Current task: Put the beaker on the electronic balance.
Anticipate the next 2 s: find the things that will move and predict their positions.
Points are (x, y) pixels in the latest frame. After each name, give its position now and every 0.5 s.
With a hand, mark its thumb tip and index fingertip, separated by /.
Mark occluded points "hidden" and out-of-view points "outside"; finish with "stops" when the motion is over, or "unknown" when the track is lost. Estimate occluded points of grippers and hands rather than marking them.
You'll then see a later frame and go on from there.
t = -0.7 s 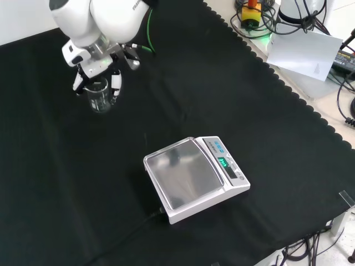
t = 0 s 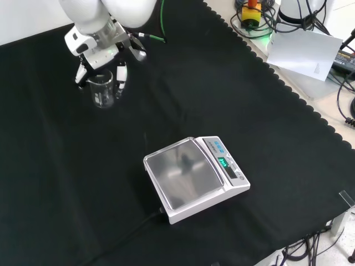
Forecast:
clear glass beaker: (102, 89) (136, 121) (179, 139) (188, 151) (188, 154)
white five-fingered robot hand: (118, 96)/(82, 87) (155, 124)/(118, 125) (196, 139)/(164, 149) (203, 149)/(175, 162) (203, 151)/(171, 167)

